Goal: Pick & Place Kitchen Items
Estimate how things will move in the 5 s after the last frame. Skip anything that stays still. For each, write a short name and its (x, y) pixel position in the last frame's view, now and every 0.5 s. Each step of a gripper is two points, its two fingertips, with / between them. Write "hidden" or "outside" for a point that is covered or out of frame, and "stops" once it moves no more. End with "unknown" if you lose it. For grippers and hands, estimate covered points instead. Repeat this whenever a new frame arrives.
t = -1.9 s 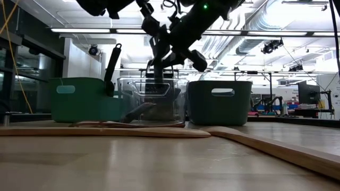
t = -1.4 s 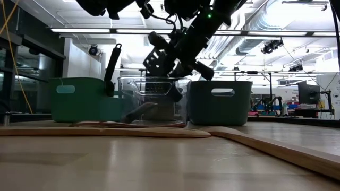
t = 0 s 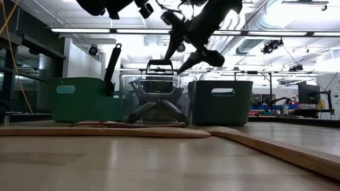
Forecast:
dark wooden spatula: (127, 125) (127, 125) (127, 125) (127, 125) (127, 125) (127, 125) (127, 125) (126, 125) (120, 125) (112, 125) (106, 125)
robot's left gripper: outside outside outside (123, 25)/(121, 14) (109, 49)/(105, 40) (110, 101)/(108, 102) (125, 114)/(126, 120) (119, 117)/(120, 123) (113, 127)/(114, 131) (104, 133)/(104, 136) (98, 137)/(97, 138)
robot's right gripper: (166, 64)/(178, 73) (168, 49)/(180, 60) (198, 28)/(209, 38) (235, 15)/(243, 24) (244, 3)/(251, 13) outside/(255, 7) outside/(257, 5) outside/(257, 5) (255, 4)/(260, 15) stops

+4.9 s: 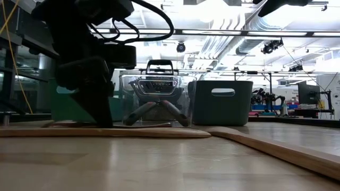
dark wooden spatula: (107, 125) (101, 126) (87, 123) (81, 126) (81, 126) (81, 126) (74, 126) (66, 126) (62, 126) (52, 126) (53, 126)
robot's left gripper: (99, 136)/(98, 137) (94, 137)/(94, 138) (91, 124)/(90, 124) (89, 117)/(89, 117) (80, 114)/(79, 114) (71, 117)/(57, 117) (65, 124)/(43, 125) (49, 133)/(18, 136) (32, 143)/outside (21, 145)/(15, 146) (27, 140)/(22, 141)

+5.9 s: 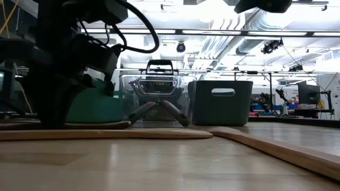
dark wooden spatula: (54, 126) (78, 96) (124, 33) (152, 2) (144, 9) (125, 29) (106, 54) (100, 74) (96, 93) (95, 110) hidden
robot's left gripper: (53, 130)/(49, 131) (72, 106)/(70, 106) (126, 39)/(124, 37) outside (148, 14)/(149, 14) (122, 25)/(123, 25) (105, 51)/(107, 52) (98, 82)/(99, 82) (95, 90)/(97, 90) (94, 89)/(99, 90) (106, 63)/(110, 59)
robot's right gripper: outside/(236, 10) outside/(230, 15) outside outside outside outside outside outside outside/(215, 2) outside/(216, 9) outside/(223, 13)

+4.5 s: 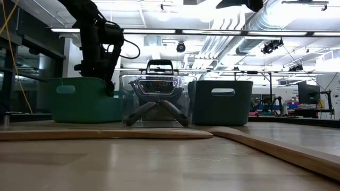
robot's left gripper: (94, 89)/(99, 90) (106, 63)/(110, 59) (121, 29)/(122, 22) (119, 19)/(118, 10) (115, 19)/(113, 9) (105, 19)/(99, 8) (102, 17)/(95, 6) (99, 18)/(92, 6) (98, 19)/(91, 8) stops
robot's right gripper: outside/(216, 9) outside/(223, 13) outside/(222, 6) outside outside outside (230, 30)/(250, 37) (210, 85)/(238, 92) (223, 109)/(255, 115) (225, 122)/(254, 124) (226, 132)/(256, 133)

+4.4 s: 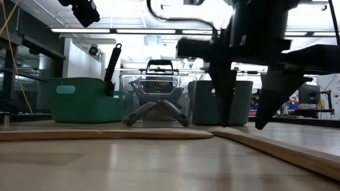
light wooden spoon: (274, 148) (274, 148) (274, 148) (274, 148) (275, 142) (273, 128) (271, 115) (242, 28) (190, 2) (158, 1) (141, 1)
robot's left gripper: (97, 20)/(90, 8) (97, 20)/(90, 8) (97, 20)/(90, 8) (97, 20)/(90, 8) (97, 20)/(90, 8) (97, 20)/(90, 8) (97, 20)/(90, 8) (98, 20)/(91, 8) outside outside outside
robot's right gripper: (226, 119)/(255, 122) (221, 127)/(250, 127) (229, 142)/(258, 143) (241, 145)/(255, 145) (243, 145)/(254, 145) (237, 138)/(247, 138) (244, 125)/(255, 126) (226, 31)/(235, 37) outside outside outside

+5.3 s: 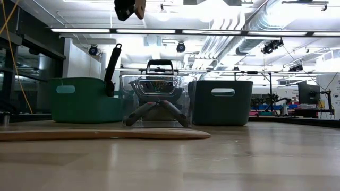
light wooden spoon: (140, 2) (138, 2) (137, 1) (136, 1) (135, 4) (132, 20) (120, 37) (107, 52) (97, 65) (94, 78) (90, 90)
green plastic basket: (89, 100) (89, 100) (89, 100) (89, 100) (89, 100) (88, 100) (83, 101) (83, 101) (81, 101) (79, 101) (77, 101)
black-handled utensil: (109, 80) (109, 80) (109, 80) (109, 80) (109, 80) (107, 80) (97, 81) (94, 81) (90, 81) (85, 81) (80, 81)
robot's left gripper: outside outside outside outside outside (139, 22)/(139, 16) (123, 44)/(125, 40) (108, 56)/(110, 54) (90, 77)/(93, 76) (83, 86)/(87, 85) (77, 89)/(84, 89)
robot's right gripper: outside outside outside outside outside outside outside/(200, 0) (192, 2)/(205, 14) (212, 28)/(227, 33) (239, 38)/(250, 37) (252, 22)/(260, 22)

